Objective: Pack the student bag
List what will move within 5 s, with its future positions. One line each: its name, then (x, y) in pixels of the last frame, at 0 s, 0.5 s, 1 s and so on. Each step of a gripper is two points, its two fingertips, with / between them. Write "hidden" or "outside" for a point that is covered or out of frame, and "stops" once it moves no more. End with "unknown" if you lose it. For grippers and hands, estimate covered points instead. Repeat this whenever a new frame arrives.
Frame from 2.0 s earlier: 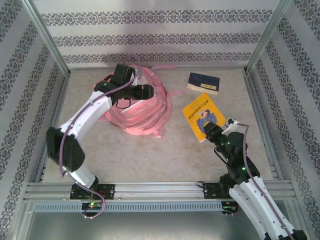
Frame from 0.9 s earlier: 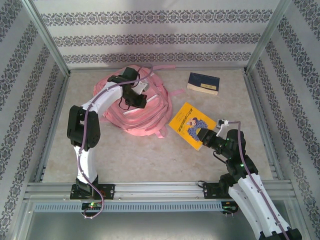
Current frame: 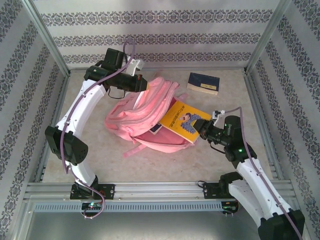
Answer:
pink backpack: (149, 116) (150, 116) (149, 115) (146, 111) (150, 116) (137, 112) (127, 110) stops
yellow picture book: (186, 121) (177, 117) hidden (142, 113) hidden hidden hidden hidden hidden hidden hidden
navy book with yellow label: (203, 83) (203, 83) (203, 83) (203, 83) (203, 83) (203, 83) (204, 83) (205, 88) (207, 109) (202, 124) (202, 124)
robot's left gripper: (148, 87)/(148, 87) (150, 87)/(150, 87) (153, 86)/(153, 86) (148, 84)/(148, 84) (153, 97)/(153, 97) (150, 107)/(150, 107) (134, 104)/(144, 105) (133, 101)/(144, 102) (137, 105)/(148, 105) (163, 122)/(173, 122) (183, 118)/(193, 117)
robot's right gripper: (191, 123)/(192, 125) (180, 118)/(181, 119) (152, 115)/(153, 116) (144, 105)/(155, 112) (183, 108)/(195, 114) (206, 80)/(211, 85) (209, 77)/(209, 77) (209, 93)/(210, 93) (208, 115)/(209, 115) (200, 118)/(205, 124) (208, 116)/(216, 123)

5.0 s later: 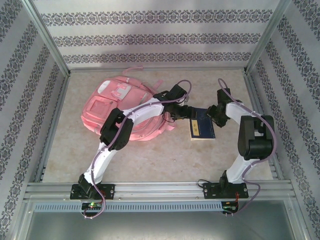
navy book with yellow label: (202, 124) (201, 124) (201, 125) (197, 124) (192, 122) (186, 120) (181, 121) (177, 125) (177, 122) (171, 106) (171, 102)
robot's left gripper: (184, 118)/(194, 117) (184, 121)/(193, 120) (190, 120)/(191, 120) (190, 120)/(190, 120) (186, 119)/(186, 119) (178, 113)/(178, 113) (169, 115)/(169, 115) (161, 118)/(169, 117) (168, 114)/(168, 114) (156, 102)/(157, 102) (158, 100)/(158, 100)
robot's right gripper: (207, 116)/(216, 123) (202, 114)/(210, 121) (203, 115)/(210, 121) (204, 116)/(214, 126) (196, 113)/(200, 122) (182, 116)/(185, 120) (180, 120)/(180, 121) (177, 125)/(177, 125) (179, 124)/(179, 124) (186, 120)/(188, 122) (179, 113)/(180, 116)

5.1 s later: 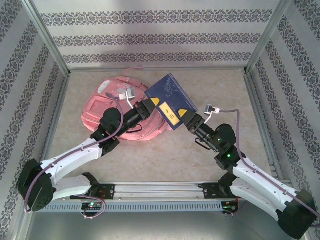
pink backpack: (127, 110) (127, 110) (127, 110) (128, 110) (131, 112) (138, 115) (145, 119) (149, 121) (150, 120) stops
navy book with yellow label: (171, 101) (185, 103) (193, 109) (195, 115) (192, 118) (185, 120) (177, 121) (173, 122) hidden hidden hidden
robot's left gripper: (158, 100)/(158, 100) (153, 102)/(159, 100) (136, 98)/(147, 96) (142, 108)/(149, 107) (146, 111)/(146, 111) (144, 99)/(145, 99) (148, 96)/(149, 96) (152, 94)/(153, 94) (153, 94)/(153, 94) (149, 94)/(150, 94) (167, 98)/(167, 97)
robot's right gripper: (180, 111)/(181, 113) (185, 109)/(185, 109) (198, 117)/(199, 117) (199, 120)/(200, 121) (199, 123)/(200, 123) (195, 126)/(196, 127) (183, 123)/(184, 124) (165, 124)/(166, 125) (143, 115)/(151, 121) (179, 113)/(190, 117) (195, 122)/(205, 122)

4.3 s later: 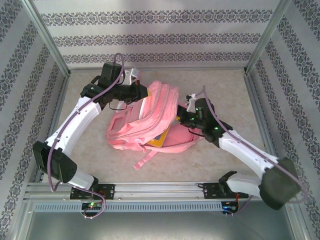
robot's left gripper: (149, 94)/(149, 94) (159, 95)/(159, 95) (168, 96)/(168, 96) (157, 99)/(165, 95) (165, 108)/(173, 104) (171, 110)/(175, 108) (171, 110)/(175, 108) (169, 104)/(174, 102) (165, 104)/(169, 102) (169, 103)/(173, 100) (172, 100)/(175, 97)
robot's right gripper: (164, 110)/(173, 116) (196, 117)/(207, 119) (174, 145)/(181, 140) (173, 144)/(180, 137) (191, 137)/(197, 136) (194, 141)/(200, 140) stops

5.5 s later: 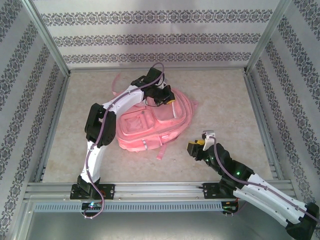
robot's left gripper: (174, 100)/(174, 100) (169, 90)/(169, 90) (165, 90)/(165, 90) (164, 89)/(164, 89) (164, 90)/(164, 89) (164, 90)/(164, 90) (164, 91)/(164, 91) (164, 92)/(164, 92) (142, 102)/(149, 96) (119, 144)/(126, 134) (122, 149)/(125, 140)
robot's right gripper: (188, 143)/(195, 141) (172, 151)/(178, 146) (167, 150)/(172, 143) (165, 147)/(170, 141) (163, 140)/(166, 137) (165, 139)/(166, 138) (163, 138)/(165, 136) (164, 137)/(164, 137) (171, 138)/(171, 138) (172, 141)/(173, 141) (166, 144)/(166, 144)

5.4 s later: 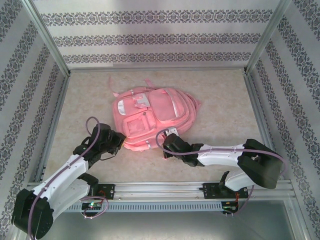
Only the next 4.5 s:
pink backpack: (153, 116) (153, 116) (154, 115) (158, 110) (156, 110) (156, 110) (156, 110) (156, 110) (154, 111) (150, 109)
robot's left gripper: (124, 139)/(125, 138) (119, 132)/(120, 131) (118, 127)/(119, 126) (109, 114)/(115, 105) (125, 136)/(129, 128) (132, 134)/(136, 129) (136, 130)/(136, 130) (136, 130)/(136, 130) (133, 129)/(133, 129) (129, 128)/(129, 128)
robot's right gripper: (165, 145)/(166, 144) (173, 143)/(174, 142) (179, 139)/(179, 139) (155, 149)/(155, 148) (147, 148)/(147, 148) (146, 147)/(146, 147) (145, 147)/(146, 147) (153, 149)/(153, 149) (166, 149)/(167, 149) (182, 143)/(182, 143)

